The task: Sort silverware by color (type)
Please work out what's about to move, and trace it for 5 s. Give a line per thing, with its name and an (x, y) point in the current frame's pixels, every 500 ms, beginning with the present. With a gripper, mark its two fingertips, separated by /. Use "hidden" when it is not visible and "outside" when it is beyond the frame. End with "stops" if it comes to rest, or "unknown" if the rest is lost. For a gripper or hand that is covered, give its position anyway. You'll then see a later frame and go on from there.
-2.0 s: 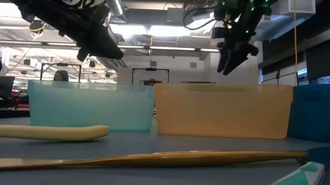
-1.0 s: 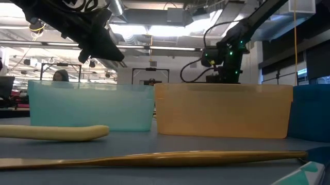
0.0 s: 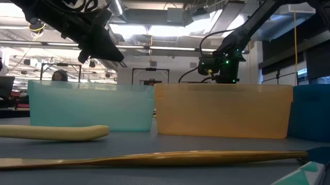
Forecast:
robot's right gripper: (227, 123)/(218, 119) (227, 123)/(218, 120) (226, 123)/(220, 121) (226, 123)/(221, 121) (226, 123)/(221, 121) (224, 122)/(223, 122) (224, 122)/(223, 122) (223, 119)/(223, 119) (207, 100)/(207, 100) (188, 81)/(188, 81) (170, 66)/(170, 66)

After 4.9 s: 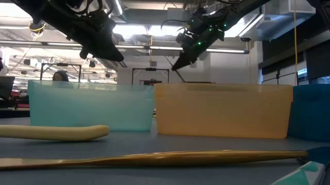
gold metal utensil: (177, 72) (163, 60) (146, 39) (138, 26) (134, 20) (134, 16) (134, 16) (134, 16) (134, 16) (134, 23) (129, 42)
robot's left gripper: (122, 60)/(123, 60) (126, 58)/(129, 56) (131, 45)/(135, 42) (135, 37)/(138, 33) (137, 31)/(139, 27) (138, 27)/(139, 24) (138, 26)/(139, 26) (138, 27)/(139, 26) (138, 27)/(138, 26) (138, 31)/(138, 30) (128, 57)/(129, 55)
robot's right gripper: (172, 69)/(172, 69) (156, 52)/(156, 53) (142, 28)/(142, 28) (136, 15)/(136, 15) (132, 5)/(132, 5) (132, 5)/(132, 5) (132, 6)/(132, 6) (132, 6)/(132, 6) (132, 6)/(134, 10) (153, 23)/(156, 26) (167, 46)/(169, 50)

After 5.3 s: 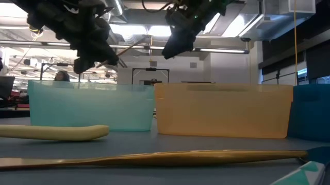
translucent teal plastic bin: (91, 105) (89, 105) (88, 104) (89, 105) (89, 105) (89, 105) (89, 105) (87, 105) (82, 105) stops
robot's left gripper: (116, 63)/(117, 61) (90, 82)/(91, 80) (82, 110)/(84, 108) (82, 112)/(84, 110) (81, 113)/(83, 111) (81, 113)/(84, 111) (82, 113)/(88, 107) (82, 106)/(88, 100) (96, 78)/(100, 69) (115, 56)/(118, 49) (120, 58)/(123, 54)

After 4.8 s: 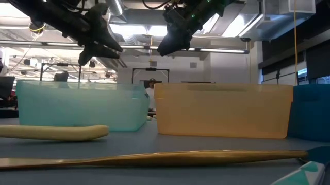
robot's left gripper: (120, 57)/(122, 52) (120, 60)/(122, 56) (121, 55)/(123, 51) (122, 50)/(124, 47) stops
robot's right gripper: (158, 51)/(161, 55) (158, 51)/(161, 55) (158, 51)/(161, 55) (159, 52)/(162, 56) (157, 50)/(163, 57) (159, 53)/(165, 58) (185, 75)/(196, 78) (205, 100)/(215, 101) (212, 117)/(223, 116) (215, 122)/(225, 122) (216, 122)/(222, 122)

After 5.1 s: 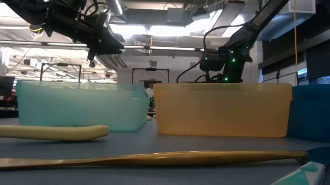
cream-handled knife: hidden hidden hidden hidden hidden hidden (196, 73) (207, 59) (228, 55) (257, 43) (281, 36)
robot's right gripper: (217, 122)/(222, 122) (218, 122)/(221, 122) (219, 122)/(220, 122) (217, 121)/(219, 121) (203, 108)/(205, 108) (195, 87)/(197, 88) (195, 72)/(197, 73) (210, 60)/(212, 61) (231, 55)/(233, 56) (258, 42)/(261, 43) (279, 31)/(282, 33)

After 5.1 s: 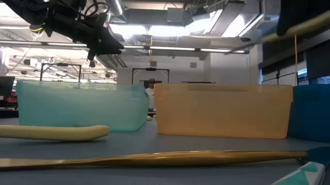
robot's left gripper: (122, 52)/(124, 48) (122, 52)/(124, 48) (122, 52)/(124, 48) (122, 52)/(124, 48) (122, 52)/(124, 48) (122, 52)/(124, 48) (122, 52)/(124, 48) (122, 52)/(124, 48) (122, 52)/(124, 48) (124, 45)/(126, 41) (125, 41)/(126, 37)
robot's right gripper: (283, 36)/(286, 38) (292, 74)/(296, 75) (303, 92)/(307, 92) (320, 94)/(324, 94) (325, 116)/(328, 116) (327, 132)/outside (327, 132)/outside (325, 132)/outside (324, 132)/outside (324, 130)/outside (316, 109)/(327, 108)

